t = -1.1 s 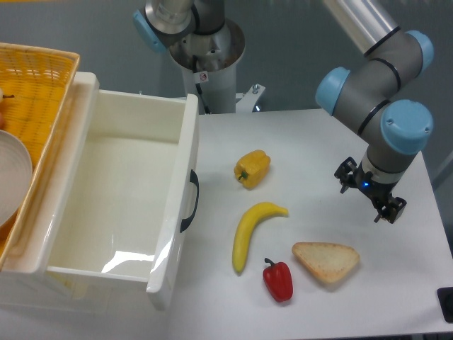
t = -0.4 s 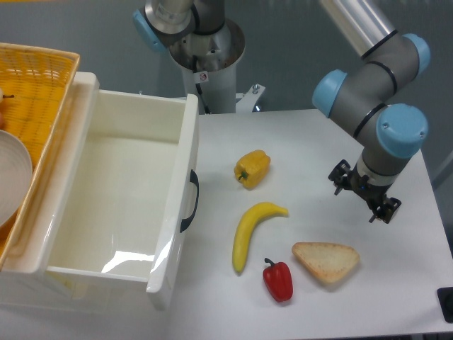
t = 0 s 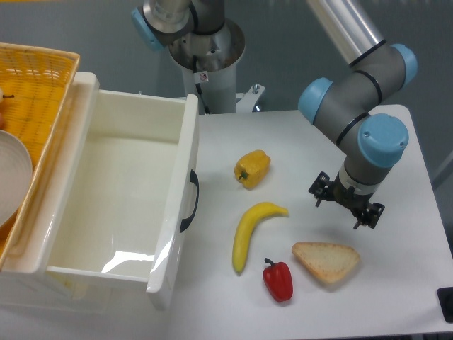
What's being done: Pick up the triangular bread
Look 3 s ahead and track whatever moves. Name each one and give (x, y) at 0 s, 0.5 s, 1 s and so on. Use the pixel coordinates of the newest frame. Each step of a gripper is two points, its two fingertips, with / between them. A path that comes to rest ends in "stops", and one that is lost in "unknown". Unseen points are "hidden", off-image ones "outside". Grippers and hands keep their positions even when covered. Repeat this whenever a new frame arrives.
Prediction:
triangular bread: (326, 261) (326, 261) (326, 261) (326, 261) (325, 261) (323, 259) (328, 247)
gripper: (354, 224)/(319, 203) (331, 245)/(292, 234) (337, 260)/(299, 246) (342, 255)/(310, 232) (339, 259)/(314, 242) (326, 252)/(326, 252) (330, 242)/(330, 242)

